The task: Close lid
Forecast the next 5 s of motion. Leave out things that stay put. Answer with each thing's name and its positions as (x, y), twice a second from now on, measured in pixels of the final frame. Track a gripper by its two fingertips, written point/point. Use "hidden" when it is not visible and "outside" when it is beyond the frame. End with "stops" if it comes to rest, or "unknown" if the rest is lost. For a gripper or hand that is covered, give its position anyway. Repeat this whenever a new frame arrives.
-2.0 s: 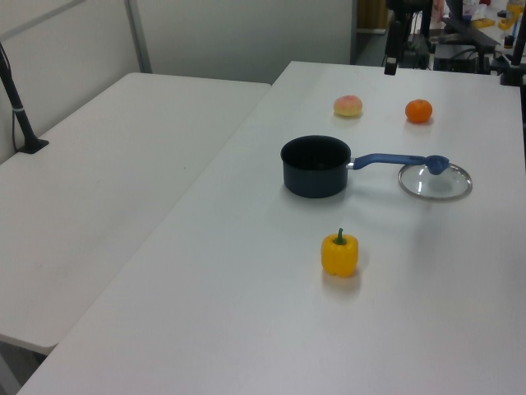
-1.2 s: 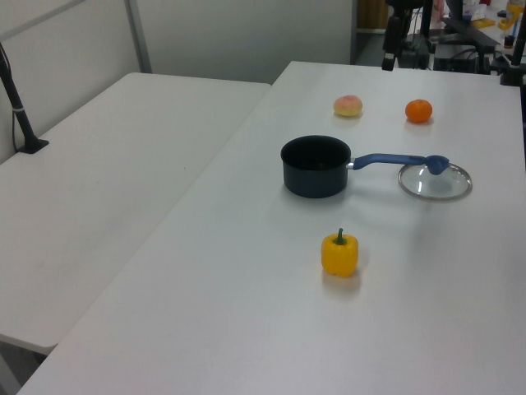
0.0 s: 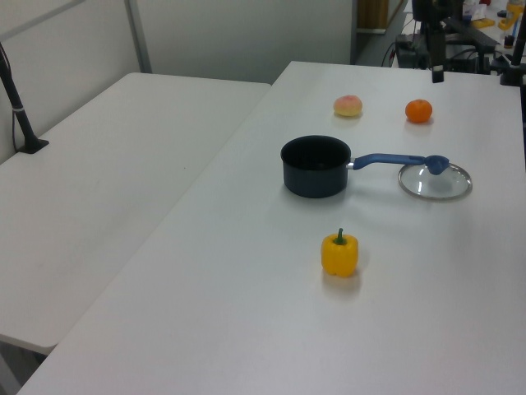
glass lid with blue knob: (436, 179) (436, 179) (436, 179) (436, 179) (436, 179) (436, 179) (436, 179) (436, 179) (442, 165) (442, 116) (415, 88)
gripper: (434, 68)/(437, 82) (460, 90)/(467, 105) (453, 106)/(459, 122) (441, 126)/(445, 144) (438, 145)/(441, 165) (434, 152)/(437, 172) (435, 160)/(438, 175) (435, 160)/(438, 174) (444, 147)/(445, 161) (443, 98)/(444, 110) (417, 69)/(416, 80)

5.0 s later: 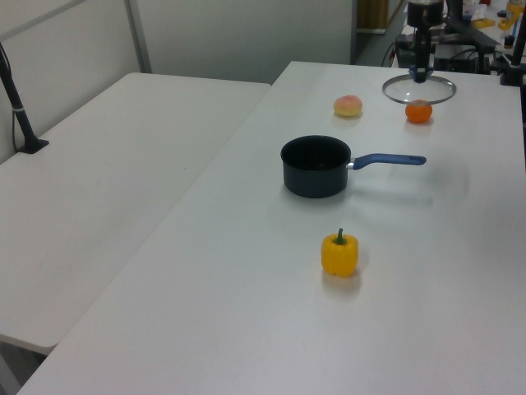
glass lid with blue knob: (419, 87) (372, 99) (335, 135) (320, 148) stops
gripper: (420, 70)/(420, 81) (374, 79)/(371, 90) (338, 116)/(336, 128) (320, 130)/(318, 143) (316, 134)/(313, 148) (314, 134)/(311, 148) (314, 134)/(311, 148) (315, 132)/(312, 146) (317, 132)/(314, 146) (319, 123)/(314, 143) (340, 88)/(332, 105)

